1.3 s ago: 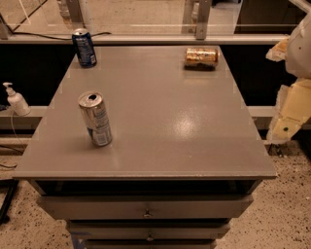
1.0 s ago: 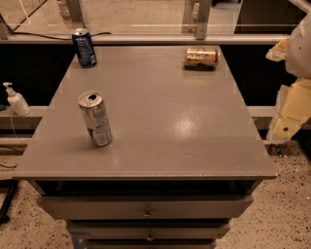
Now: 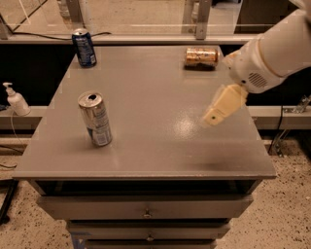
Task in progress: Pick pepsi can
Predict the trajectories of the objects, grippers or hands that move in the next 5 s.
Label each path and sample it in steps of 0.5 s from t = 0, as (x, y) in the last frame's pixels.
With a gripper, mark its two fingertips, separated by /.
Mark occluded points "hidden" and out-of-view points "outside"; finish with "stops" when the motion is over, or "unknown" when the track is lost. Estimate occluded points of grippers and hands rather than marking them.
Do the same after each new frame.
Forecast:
robot gripper: (203, 124)/(224, 60) (169, 111)/(200, 59) (156, 106)/(191, 59) (141, 99)/(179, 56) (126, 91)/(165, 53) (113, 85)/(151, 52) (101, 77)/(138, 50) (92, 73)/(128, 48) (85, 69)/(119, 46) (76, 60)/(107, 41) (66, 55)/(93, 39)

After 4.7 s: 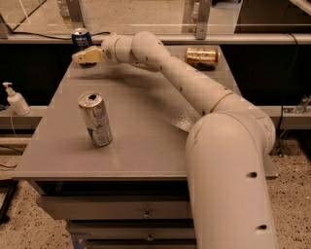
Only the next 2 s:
blue pepsi can: (85, 48) (85, 48) (79, 49) (85, 49) (96, 49)
robot gripper: (73, 57)/(103, 39) (63, 54)/(88, 38) (62, 52)/(73, 42) (70, 50)/(78, 44) (82, 50)/(90, 43)

